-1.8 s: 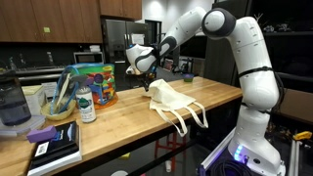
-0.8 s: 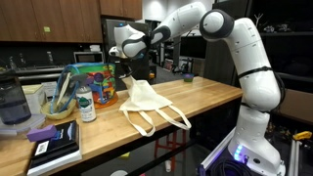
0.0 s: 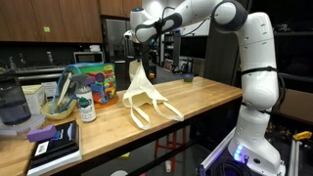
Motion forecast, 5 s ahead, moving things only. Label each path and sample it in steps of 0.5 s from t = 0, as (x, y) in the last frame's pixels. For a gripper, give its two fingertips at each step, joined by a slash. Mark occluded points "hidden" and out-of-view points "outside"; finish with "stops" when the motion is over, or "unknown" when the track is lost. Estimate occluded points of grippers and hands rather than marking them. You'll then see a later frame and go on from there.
cream canvas tote bag: (144, 92) (151, 93) (158, 94) (159, 94) (150, 84) (148, 70) (147, 66) (140, 65) (134, 63) (136, 62) (142, 68)
gripper: (136, 62)/(136, 62) (156, 61)/(156, 62) (165, 67)/(165, 67) (154, 68)/(154, 69) (142, 58)/(143, 58) (144, 41)/(144, 41) (145, 35)/(145, 35) (137, 33)/(137, 33) (128, 30)/(128, 30) (130, 24)/(130, 24) (144, 26)/(144, 26)

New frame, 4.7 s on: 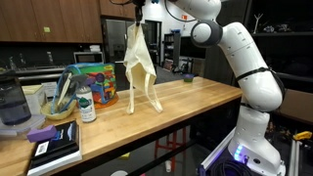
cream canvas tote bag: (140, 64) (143, 71) (146, 79) (146, 85) (145, 90) (142, 94) (140, 96) stops
gripper: (136, 25)/(137, 25) (148, 26)/(148, 27) (146, 39)/(146, 40) (139, 57)/(139, 58) (132, 68)/(132, 68) (120, 77)/(120, 77) (114, 83)/(114, 83) (116, 83)/(116, 84) stops

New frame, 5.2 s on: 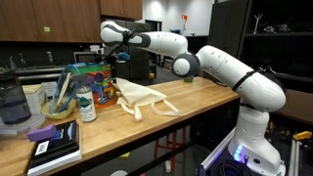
gripper: (115, 82)/(115, 84) (116, 78)/(116, 81) (117, 80)/(117, 80) (116, 81)/(116, 82) (119, 79)/(119, 83) (121, 81)/(120, 87) (121, 82)/(119, 89) (125, 84)/(124, 91) (127, 88)/(126, 90) (127, 88)/(127, 88) (132, 81)/(132, 82)

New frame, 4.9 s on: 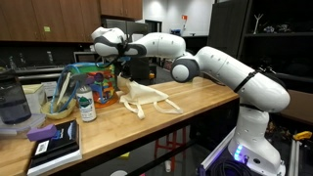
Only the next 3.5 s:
cream canvas tote bag: (143, 95) (146, 94) (149, 92) (147, 92) (145, 95) (141, 99) (138, 113) (137, 116)
gripper: (131, 82)/(131, 82) (137, 78)/(137, 78) (142, 75)/(142, 75) (144, 75)/(144, 75) (140, 70)/(140, 70) (140, 64)/(140, 64) (140, 61)/(138, 61) (141, 61)/(138, 61)

